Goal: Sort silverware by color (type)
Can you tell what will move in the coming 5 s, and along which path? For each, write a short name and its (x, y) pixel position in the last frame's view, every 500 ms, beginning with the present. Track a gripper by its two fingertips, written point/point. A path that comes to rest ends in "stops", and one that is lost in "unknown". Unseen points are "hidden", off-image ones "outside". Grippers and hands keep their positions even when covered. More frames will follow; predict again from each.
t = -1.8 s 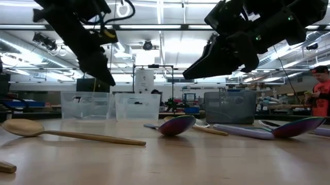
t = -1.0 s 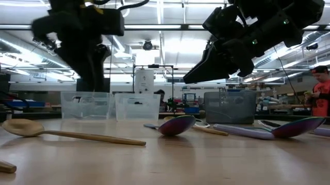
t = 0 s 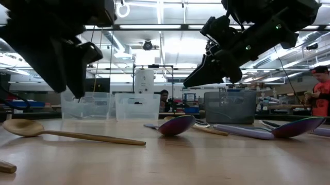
gold spoon: (68, 134) (68, 134) (68, 134) (68, 134) (73, 128) (81, 117) (97, 100) (116, 81) (133, 68) (138, 78) (138, 86)
robot's left gripper: (81, 96)/(63, 91) (75, 98)/(56, 93) (80, 117)/(55, 117) (58, 142)/(32, 149) (50, 147)/(48, 148) (67, 118)/(66, 118) (91, 89)/(91, 89) (115, 65)/(115, 65) (128, 73)/(128, 73) (135, 83)/(135, 83) (136, 90)/(136, 90)
robot's right gripper: (185, 84)/(185, 82) (185, 79)/(187, 75) (183, 79)/(185, 77) (182, 79)/(183, 77) (182, 79)/(183, 77) (182, 79)/(183, 77) (184, 81)/(185, 79) stops

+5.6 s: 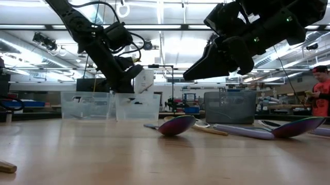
gold spoon: (136, 96) (136, 98) (134, 109) (133, 118) stops
robot's left gripper: (133, 99)/(134, 99) (131, 101)/(134, 100) (135, 90)/(141, 89) (148, 78)/(151, 77) (118, 86)/(113, 81) (88, 94)/(78, 91) (30, 89)/(7, 83) outside outside outside outside
robot's right gripper: (185, 77)/(184, 75) (185, 77)/(184, 76) (185, 78)/(185, 76) (185, 78)/(185, 76) (185, 79)/(184, 77) (182, 77)/(183, 76) (179, 68)/(179, 68) (178, 67)/(178, 67) stops

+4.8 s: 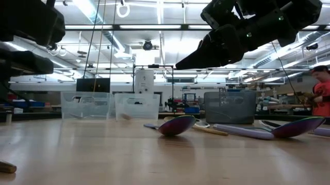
gold spoon: (6, 166) (10, 161) (30, 135) (59, 115) (86, 95) (106, 88) (131, 83) (135, 85) (134, 89) (133, 99) (129, 114)
robot's left gripper: outside outside (8, 136)/(6, 136) (53, 123)/(52, 123) (82, 97)/(81, 97) (106, 90)/(106, 90) (135, 84)/(135, 84) (147, 66)/(148, 66) (136, 88)/(137, 88) (132, 99)/(132, 99) (130, 104)/(133, 103)
robot's right gripper: (177, 66)/(177, 66) (177, 65)/(177, 65) (182, 72)/(182, 73) (186, 71)/(187, 71) (185, 69)/(186, 70) (188, 72)/(187, 72) (189, 75)/(187, 74) (189, 77)/(187, 76) (186, 80)/(183, 78) (185, 82)/(183, 80) (186, 83)/(183, 81)

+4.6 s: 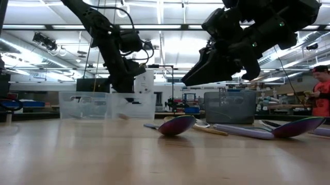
gold spoon: (132, 102) (128, 117) stops
robot's left gripper: (131, 102)/(131, 102) (130, 104)/(134, 103) (139, 75)/(144, 73) (138, 60)/(137, 58) (111, 53)/(107, 45) (52, 64)/(38, 54) outside outside outside outside outside
robot's right gripper: (185, 82)/(183, 80) (186, 83)/(183, 81) (188, 88)/(185, 85) (188, 89)/(186, 86) (184, 83)/(183, 81) (177, 71)/(178, 72) (180, 72)/(181, 73) (179, 69)/(181, 71) (174, 64)/(176, 66) stops

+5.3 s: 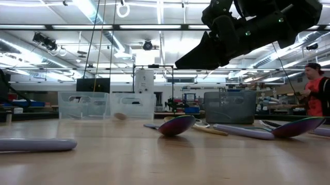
gold spoon: hidden hidden (72, 71) (104, 78) (123, 87) (140, 85) (147, 67) (134, 83) (133, 98) (132, 110) (131, 115)
robot's left gripper: outside outside (63, 78)/(63, 79) (97, 80)/(97, 81) (117, 94)/(117, 94) (139, 92)/(139, 92) (148, 69)/(148, 69) (133, 85)/(134, 84) (132, 100)/(132, 100) (130, 104)/(134, 103) (134, 86)/(138, 85)
robot's right gripper: (177, 64)/(178, 66) (179, 66)/(180, 69) (190, 72)/(191, 75) stops

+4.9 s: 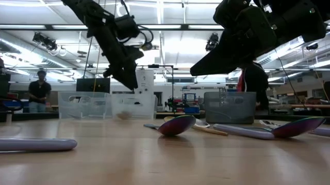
lavender-handled utensil: (32, 145) (32, 145) (32, 145) (32, 145) (32, 145) (32, 145) (32, 145) (32, 145) (32, 145) (33, 144) (38, 140)
robot's left gripper: (133, 90)/(137, 88) (134, 74)/(138, 72) (117, 66)/(117, 61) (98, 68)/(97, 62) (79, 83)/(74, 79) (38, 82)/(23, 76) outside outside outside outside outside
robot's right gripper: (192, 71)/(192, 73) (193, 72)/(192, 75) (193, 73)/(193, 76) (191, 74)/(192, 76) (189, 75)/(190, 76) (188, 77)/(189, 78) (187, 77)/(188, 78) (187, 76)/(187, 77) (186, 75)/(186, 76) (186, 75)/(186, 76) (188, 77)/(189, 79)

